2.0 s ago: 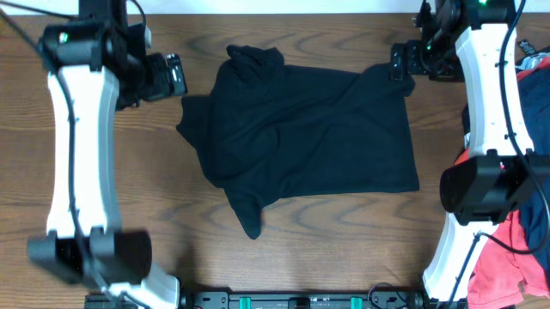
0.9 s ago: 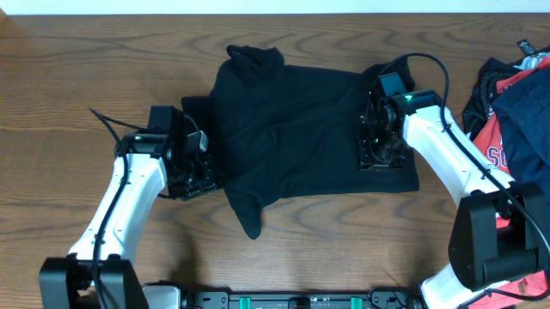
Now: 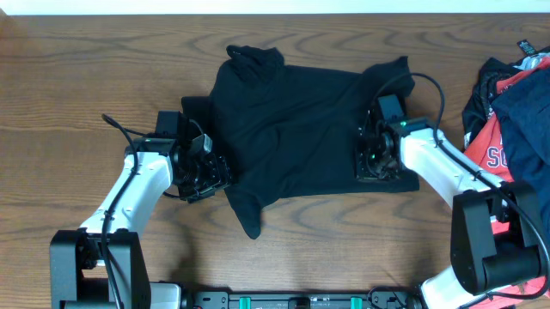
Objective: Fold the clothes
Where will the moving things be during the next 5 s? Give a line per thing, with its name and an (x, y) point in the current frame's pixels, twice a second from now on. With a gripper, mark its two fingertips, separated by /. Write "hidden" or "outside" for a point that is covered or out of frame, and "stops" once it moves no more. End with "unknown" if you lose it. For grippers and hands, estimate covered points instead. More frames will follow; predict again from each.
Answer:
black t-shirt: (297, 134) (297, 134) (297, 134) (285, 135) (278, 136) (279, 137) (280, 138) (281, 139) (281, 139) (286, 136) (288, 136)
robot's left gripper: (216, 192)/(237, 182) (213, 189)/(241, 177) (223, 196)/(246, 184) (214, 181)/(215, 181) (175, 200)/(194, 179) (183, 212)/(208, 191) (187, 223)/(219, 203) (200, 234)/(232, 218) (224, 222)/(235, 217) (234, 208)/(235, 207) (235, 201)/(235, 200)
robot's right gripper: (359, 176)/(364, 176) (361, 182)/(361, 182) (361, 182)/(361, 182) (361, 184)/(361, 184) (358, 185)/(358, 185) (358, 185)/(358, 185) (361, 183)/(361, 183) (365, 182)/(365, 182) (366, 183)/(366, 183) (359, 177)/(383, 182) (376, 164)/(415, 176)

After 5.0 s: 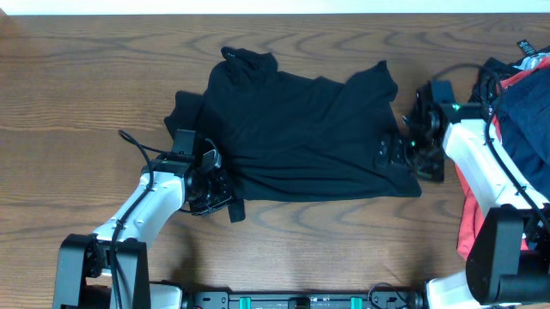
black t-shirt: (288, 136) (288, 136) (288, 136) (301, 126) (314, 116) (327, 106) (310, 106) (294, 68) (283, 25) (292, 58) (298, 64)
robot's left gripper: (235, 201)/(235, 200) (234, 201)/(235, 201) (234, 204)/(234, 203) (229, 170)/(230, 170) (203, 121)/(204, 121) (162, 78)/(163, 78) (172, 76)/(173, 76) outside outside (184, 33)/(185, 32) (187, 65)/(188, 65)
robot's right gripper: (376, 164)/(415, 176) (373, 184)/(408, 199) (388, 177)/(388, 177) (393, 157)/(393, 157) (439, 60)/(439, 60) (526, 49)/(526, 49) (477, 62)/(477, 62) outside outside (415, 52)/(415, 52) (402, 79)/(402, 79)

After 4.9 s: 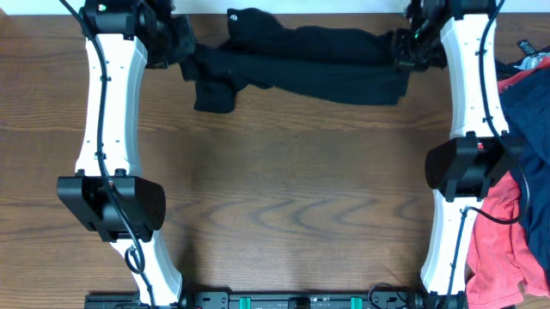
black t-shirt: (297, 62) (302, 71) (304, 86) (305, 100) (306, 102) (311, 100) (311, 96) (311, 95) (312, 97) (318, 109) (320, 120)
robot's left gripper: (187, 53)/(188, 52) (185, 97)/(186, 96) (205, 160)/(206, 159) (209, 164)/(210, 164) (221, 177)/(222, 177) (248, 180)/(249, 180) (246, 177)/(247, 177) (227, 170)/(228, 170) (221, 174)/(222, 174) (217, 176)/(218, 176) (232, 193)/(233, 193)
robot's right gripper: (402, 70)/(402, 70) (403, 101)/(403, 101) (412, 126)/(412, 126) (404, 155)/(404, 155) (404, 155)/(404, 155) (407, 152)/(407, 152) (425, 131)/(425, 131) (427, 132)/(427, 132) (436, 128)/(436, 128) (442, 148)/(442, 148) (429, 185)/(429, 185)

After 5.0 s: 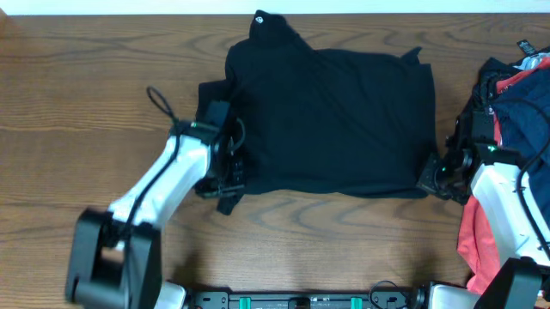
black t-shirt: (320, 120) (318, 133) (317, 138) (317, 135) (312, 143) (310, 146) (312, 140) (313, 134) stops
robot's left gripper: (232, 193)/(233, 193) (224, 220)/(225, 220) (223, 223)/(224, 223) (223, 212)/(224, 211) (214, 220)/(214, 220) (210, 229)/(211, 229) (221, 212)/(222, 212) (216, 182)/(217, 182) (223, 166)/(224, 165) (212, 158)/(212, 158) (215, 152)/(216, 152)
robot's right gripper: (429, 185)/(429, 185) (424, 198)/(424, 198) (421, 209)/(421, 209) (426, 199)/(426, 199) (433, 199)/(433, 199) (434, 215)/(434, 215) (434, 207)/(434, 207) (439, 190)/(439, 190) (426, 170)/(426, 170) (403, 164)/(403, 164) (406, 157)/(406, 157)

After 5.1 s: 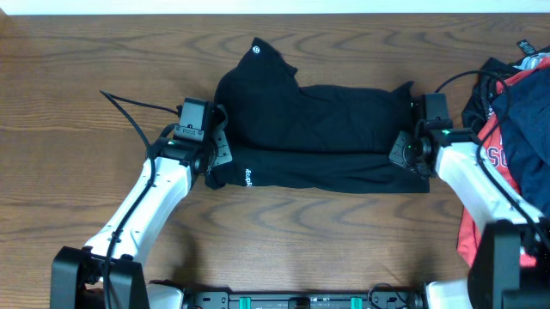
robot's left gripper: (216, 148)/(217, 148) (216, 137)/(221, 136) (216, 133)/(223, 131) (216, 123)/(224, 122) (221, 117)/(229, 116) (231, 80)/(240, 79) (231, 88)/(242, 87) (227, 88)/(250, 86) (231, 49)/(256, 49) (237, 62)/(260, 61) (253, 67)/(254, 67)
robot's right gripper: (405, 157)/(405, 157) (401, 143)/(401, 143) (384, 114)/(420, 130) (401, 87)/(446, 99) (386, 112)/(428, 119) (386, 95)/(430, 100) (384, 112)/(424, 117) (384, 118)/(425, 122) (383, 124)/(424, 127) (384, 131)/(426, 134) (382, 131)/(424, 134)

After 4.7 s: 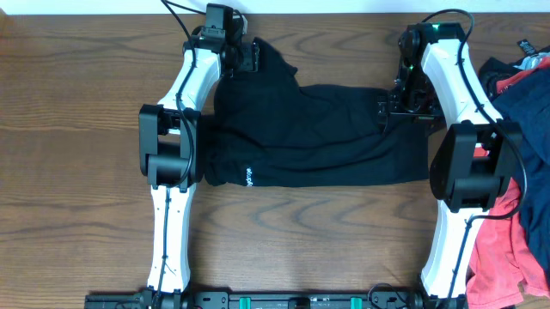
black t-shirt: (308, 132) (308, 132) (308, 132) (308, 132) (308, 132) (308, 132) (307, 131) (306, 130) (305, 129) (304, 139) (303, 145)
robot's left gripper: (239, 62)/(260, 61) (254, 69)/(254, 69) (251, 71)/(251, 71) (250, 72)/(250, 71) (250, 73)/(250, 73) (250, 73)/(250, 73) (244, 47)/(245, 46) (242, 53)/(243, 53) (234, 57)/(235, 57) (224, 97)/(225, 96) (221, 119)/(222, 119)
robot's right gripper: (384, 133)/(426, 135) (384, 126)/(418, 129) (378, 100)/(414, 106) (392, 89)/(426, 97) (393, 81)/(414, 84) (398, 84)/(398, 84) (399, 87)/(399, 87) (418, 58)/(418, 58) (418, 77)/(418, 77) (417, 99)/(417, 99) (414, 121)/(414, 121)

